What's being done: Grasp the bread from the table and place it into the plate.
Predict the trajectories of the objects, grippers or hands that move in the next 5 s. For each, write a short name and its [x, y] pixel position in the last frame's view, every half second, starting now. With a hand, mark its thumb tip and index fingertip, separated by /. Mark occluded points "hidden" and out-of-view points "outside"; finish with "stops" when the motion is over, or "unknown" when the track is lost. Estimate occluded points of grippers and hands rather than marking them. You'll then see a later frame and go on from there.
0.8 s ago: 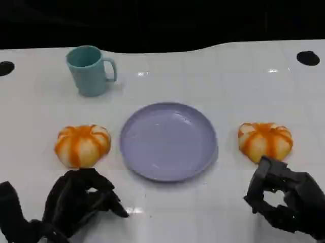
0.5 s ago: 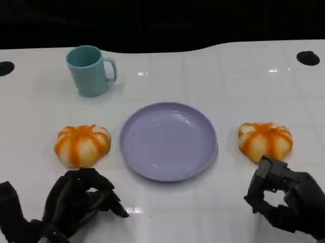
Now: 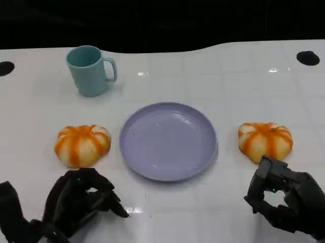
orange-striped bread roll: [265, 143] [265, 143] [265, 143] [265, 143] [265, 143] [265, 142] [267, 142] [268, 142] [270, 142] [266, 131] [251, 108]
right robot hand: [245, 197]/[249, 198] [248, 192]/[245, 187] [255, 181]/[241, 148] [263, 183]/[249, 129] [261, 178]/[241, 120] [262, 170]/[239, 117] [262, 166]/[241, 122] [262, 163]/[243, 127] [261, 160]/[245, 133] [254, 151]/[245, 126] [239, 131]/[232, 105]

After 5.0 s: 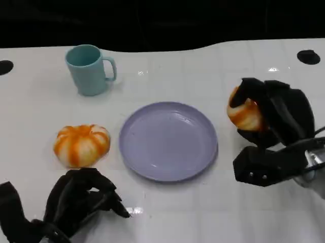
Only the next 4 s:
orange-striped bread roll: [251, 108] [209, 103] [184, 116] [180, 130] [168, 141] stops
right robot hand: [239, 131]/[232, 105] [199, 127]/[190, 101] [177, 140]/[165, 116] [175, 150]/[156, 116] [169, 143]/[157, 99] [175, 144]/[161, 93] [200, 164]/[184, 133] [229, 183]/[215, 178] [249, 203]/[238, 212]

